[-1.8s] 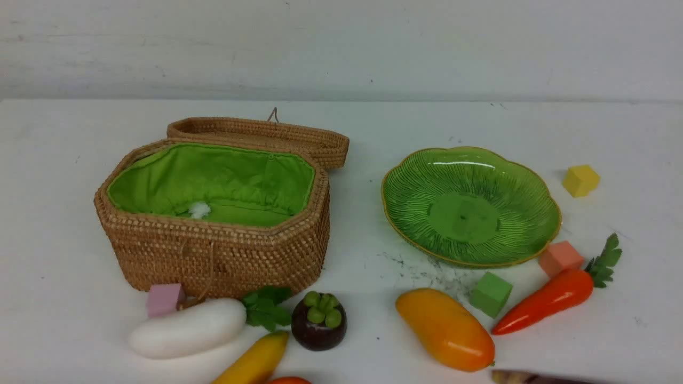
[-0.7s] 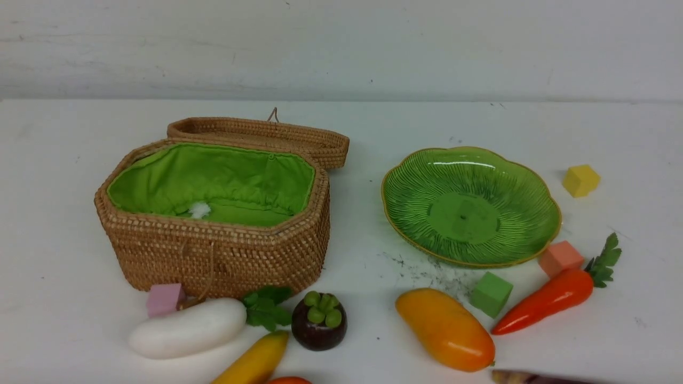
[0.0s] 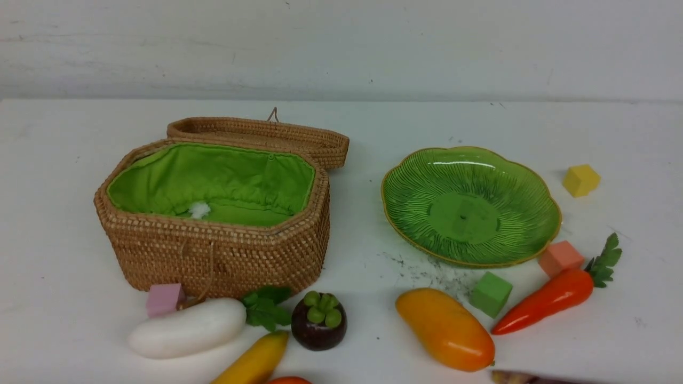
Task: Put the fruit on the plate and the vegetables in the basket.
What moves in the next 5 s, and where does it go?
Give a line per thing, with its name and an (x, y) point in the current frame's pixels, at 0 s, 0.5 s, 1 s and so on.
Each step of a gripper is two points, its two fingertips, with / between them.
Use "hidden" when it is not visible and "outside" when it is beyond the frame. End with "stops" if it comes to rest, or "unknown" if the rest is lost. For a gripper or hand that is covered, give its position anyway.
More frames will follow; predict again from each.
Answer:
orange-yellow mango: (445, 330) (445, 330) (445, 330) (445, 330) (445, 330) (444, 331) (445, 326) (475, 160) (491, 217) (487, 214) (505, 217)
robot's right gripper: outside outside outside outside (499, 287)/(526, 276) (426, 339)/(468, 309) (423, 359)/(458, 334) (445, 187)/(487, 170) (465, 231)/(505, 231) (462, 213)/(509, 214) (493, 180)/(542, 183)

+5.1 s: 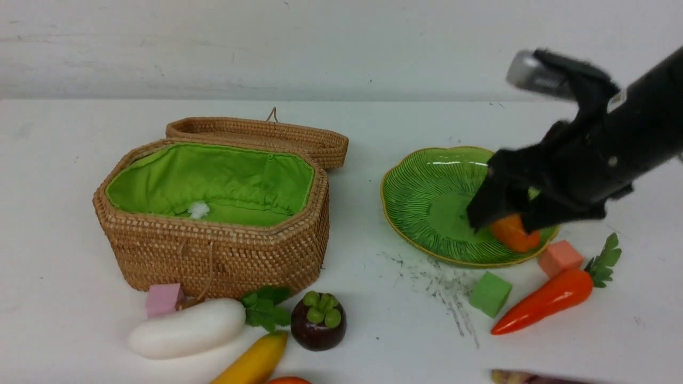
orange-yellow mango: (509, 218) (506, 214) (494, 217) (496, 217) stops
orange persimmon: (287, 383) (287, 383) (287, 383) (343, 322) (399, 260) (455, 198) (441, 181) (438, 182) (438, 187) stops
robot's right gripper: (469, 218)/(516, 221) (343, 369)/(388, 358) outside/(354, 377) outside outside (460, 197)/(484, 208) (440, 164)/(462, 175) (446, 176)/(483, 181) (572, 267)/(593, 229) outside/(613, 356) outside

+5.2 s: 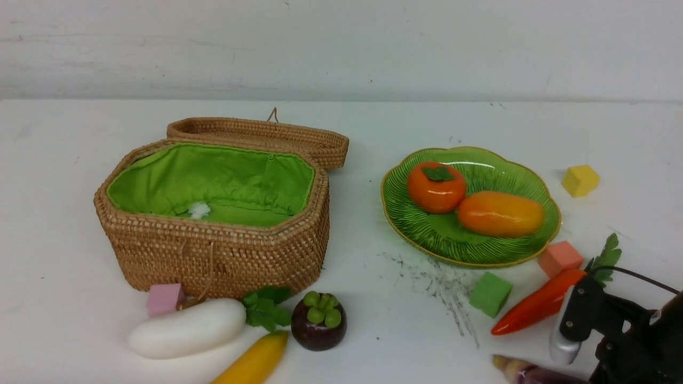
purple eggplant: (571, 383) (570, 383) (569, 383) (551, 342) (420, 220) (263, 132) hidden hidden hidden hidden hidden
carrot with green leaves: (558, 292) (558, 292) (558, 292) (558, 292) (558, 292) (558, 292) (558, 292) (558, 292) (558, 292) (565, 292) (573, 280)
robot's right gripper: outside outside outside outside (435, 229)/(442, 198) (232, 174)/(243, 145) (229, 166)/(256, 126) (540, 86)/(580, 76) (546, 271)/(592, 301) (535, 290)/(576, 317) (564, 280)/(594, 293)

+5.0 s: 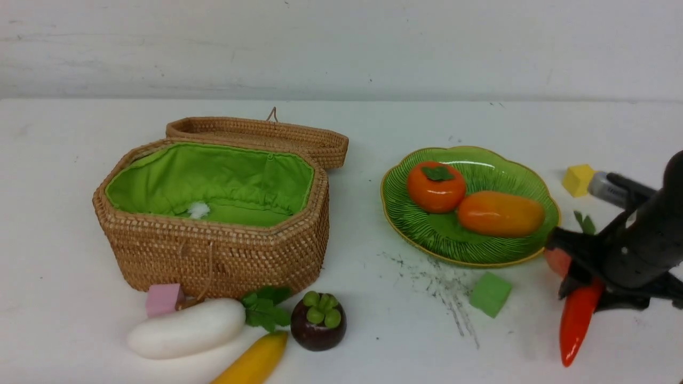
carrot with green leaves: (582, 292) (455, 107) (277, 80) (208, 179) (198, 217) stops
orange cube: (565, 259) (575, 264) stops
robot's right gripper: (561, 290)/(591, 304) (543, 3)/(568, 12) (224, 97)/(244, 87) (228, 191)/(256, 165) (383, 93)/(408, 56) outside outside outside outside outside outside

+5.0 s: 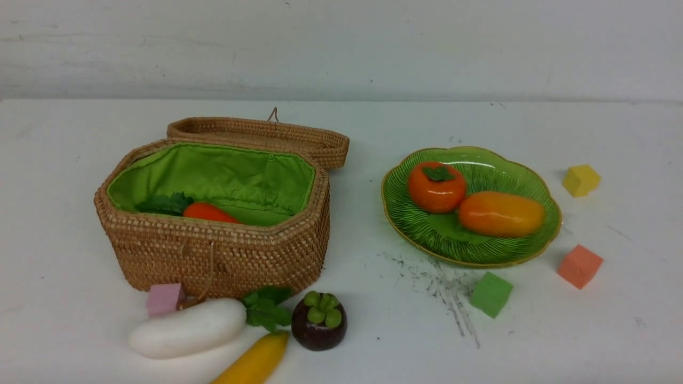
yellow banana: (232, 383) (232, 383) (232, 383) (232, 383) (232, 383) (232, 383) (221, 382) (223, 361) (284, 309) (376, 246) (452, 202)
robot's left gripper: outside outside outside outside outside (163, 370)/outside outside outside (270, 252)/(282, 277) (415, 185)/(420, 209) (458, 200)/(459, 224)

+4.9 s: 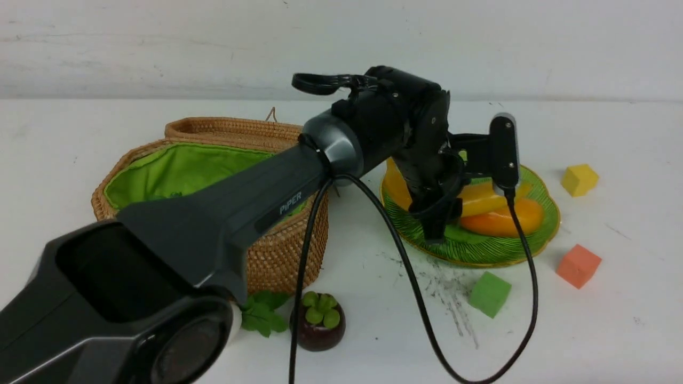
carrot with green leaves: (198, 217) (198, 217) hidden (198, 217) (198, 217) (198, 217) (209, 223) (222, 231) stops
yellow banana: (450, 196) (459, 222) (463, 235) stops
dark purple mangosteen: (319, 322) (319, 322) (319, 322) (319, 322) (320, 322) (322, 323) (358, 331) (402, 341) (398, 357) (393, 373) (360, 355)
wicker basket with green lining: (212, 218) (212, 218) (212, 218) (212, 218) (212, 218) (212, 218) (223, 225) (236, 235) stops
white radish with leaves: (200, 325) (200, 325) (200, 325) (200, 325) (200, 325) (200, 325) (202, 337) (206, 352) stops
pink cube: hidden hidden hidden (164, 301) (164, 301) (164, 301) (171, 312) (180, 325) stops
robot's left gripper: (453, 197)/(453, 221) (458, 212)/(464, 247) (436, 170)/(456, 216) (316, 245)/(368, 255) (298, 306)/(347, 307) (299, 314)/(345, 317) (365, 333)/(395, 333) (380, 326)/(390, 325) (363, 327)/(405, 326) (384, 333)/(400, 333) (370, 299)/(381, 300)

